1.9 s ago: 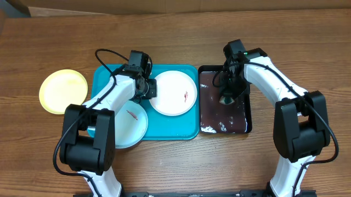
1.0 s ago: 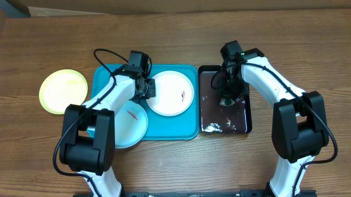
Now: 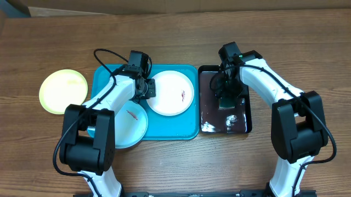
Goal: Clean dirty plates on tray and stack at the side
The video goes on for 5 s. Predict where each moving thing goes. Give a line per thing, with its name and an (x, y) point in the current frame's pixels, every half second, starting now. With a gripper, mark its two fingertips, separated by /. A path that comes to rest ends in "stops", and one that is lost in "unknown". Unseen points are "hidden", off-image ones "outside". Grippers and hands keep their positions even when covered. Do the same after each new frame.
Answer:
green sponge: (227, 99) (227, 100) (228, 101) (228, 100) (228, 98) (228, 96) (227, 98) (223, 99) (195, 93) (179, 90) (180, 93)
robot's right gripper: (219, 97)/(233, 96) (224, 100)/(229, 100) (228, 100)/(228, 100) (232, 93)/(232, 93) (229, 91)/(229, 91) (228, 92)/(228, 92) (226, 87)/(226, 87) (227, 96)/(227, 96) (190, 77)/(190, 77) (185, 86)/(185, 86) (187, 90)/(187, 90)

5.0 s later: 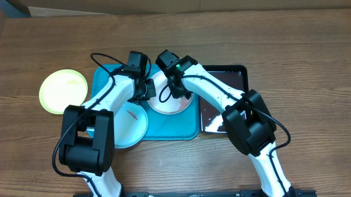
white plate: (170, 92) (170, 92) (169, 92) (169, 91) (169, 91) (169, 91) (169, 91) (169, 90) (172, 85) (181, 70) (200, 76)
green sponge: (180, 93) (173, 91) (193, 86) (221, 85) (225, 94) stops
robot's left gripper: (146, 95)/(146, 95) (145, 95)/(145, 95) (145, 95)/(146, 95) (145, 95)/(146, 95) (145, 94)/(147, 94) (143, 94)/(148, 93) (143, 94)/(148, 93) (146, 93)/(146, 93) (145, 78)/(145, 78) (151, 58)/(151, 58) (179, 63)/(179, 63)
robot's right gripper: (186, 90)/(186, 90) (172, 99)/(172, 99) (192, 73)/(192, 73) (226, 87)/(226, 87) (223, 94)/(232, 94) (232, 78)/(253, 80) (266, 72)/(291, 81) (268, 59)/(292, 69) (269, 55)/(292, 65) stops

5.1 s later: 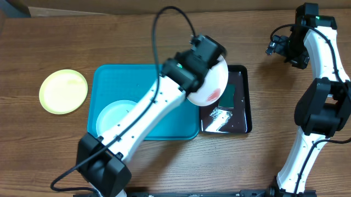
white plate: (207, 80) (219, 78) (219, 79) (192, 69) (134, 69) (67, 84) (64, 90) stops
light blue plate: (122, 124) (122, 124) (122, 124) (122, 124) (122, 124) (122, 124) (122, 124) (122, 124) (122, 124) (122, 124) (127, 116)
robot's left gripper: (185, 65)/(185, 65) (201, 69)/(201, 69) (204, 69)/(204, 69) (177, 63)/(178, 63) (86, 70)/(86, 70) (42, 103)/(42, 103) (47, 108)/(56, 97) (66, 103)/(78, 91) (88, 129)/(102, 122) (95, 138)/(106, 131) (102, 134)/(102, 134)

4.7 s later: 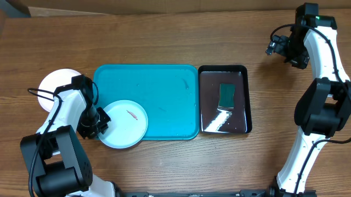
light blue plate: (122, 124) (132, 109) (157, 94) (162, 96) stops
robot's left gripper: (97, 137)/(102, 134) (112, 123)/(112, 123) (134, 101)/(134, 101) (134, 102)/(138, 100) (136, 105)/(139, 103) stops
robot's right gripper: (268, 55)/(292, 65) (268, 55)/(292, 65) (268, 55)/(292, 65) (268, 55)/(292, 65) (268, 55)/(292, 65) (269, 45)/(291, 55) (267, 47)/(284, 54) (233, 69)/(255, 70) (223, 89)/(243, 89) (219, 94)/(238, 94) (220, 96)/(234, 97)

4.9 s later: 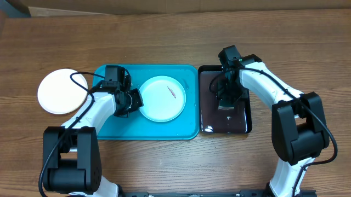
green sponge: (227, 98) (228, 97) (229, 96) (229, 96) (228, 97) (227, 97) (224, 98) (212, 98) (194, 98) (177, 99) (170, 100)
robot's right gripper: (221, 97)/(235, 98) (224, 96)/(229, 96) (228, 94)/(228, 94) (230, 87)/(230, 87) (228, 91)/(228, 91) (228, 92)/(228, 92) (225, 90)/(225, 90) (203, 77)/(203, 77) (167, 87)/(167, 87) (174, 87)/(174, 87) (172, 90)/(172, 90)

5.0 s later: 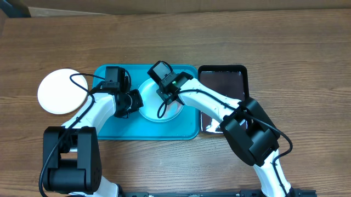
light blue plate: (161, 99) (160, 100) (160, 100) (160, 100) (160, 100) (160, 100) (156, 94) (158, 73) (192, 72) (217, 76) (222, 69)
green sponge: (171, 100) (160, 100) (189, 86) (227, 89) (233, 94) (231, 95) (231, 95) (231, 95) (231, 95) hidden hidden
robot's left gripper: (137, 106)/(137, 105) (136, 106)/(136, 106) (137, 106)/(137, 106) (135, 107)/(139, 106) (134, 108)/(139, 105) (135, 108)/(138, 107) (132, 104)/(132, 104) (124, 72)/(124, 72) (173, 65)/(173, 65) (202, 67)/(202, 67) (211, 58)/(212, 58)
robot's right gripper: (172, 90)/(172, 90) (162, 102)/(162, 102) (183, 73)/(183, 73) (235, 85)/(235, 85) (223, 92)/(237, 92) (258, 57)/(282, 66) (283, 58)/(307, 71) stops

